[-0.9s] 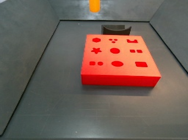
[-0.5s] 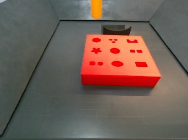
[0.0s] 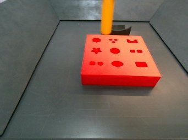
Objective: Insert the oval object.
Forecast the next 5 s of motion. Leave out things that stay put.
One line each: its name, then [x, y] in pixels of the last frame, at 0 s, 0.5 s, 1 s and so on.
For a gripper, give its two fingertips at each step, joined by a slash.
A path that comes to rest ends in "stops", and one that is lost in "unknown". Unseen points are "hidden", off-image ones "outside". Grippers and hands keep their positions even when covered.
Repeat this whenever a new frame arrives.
orange oval peg: [108, 13] [114, 17] [118, 21] [121, 27] [125, 33] [130, 39] [125, 39] [118, 38] [124, 38] [122, 45] [119, 49]
gripper: outside [126, 10]/[107, 9] [128, 12]/[111, 9] [129, 25]/[116, 20] [134, 31]/[123, 25] [135, 37]/[128, 31] [126, 38]/[123, 31] [119, 36]/[116, 29] [128, 37]/[124, 30] [119, 45]/[117, 37] [120, 52]/[118, 44]

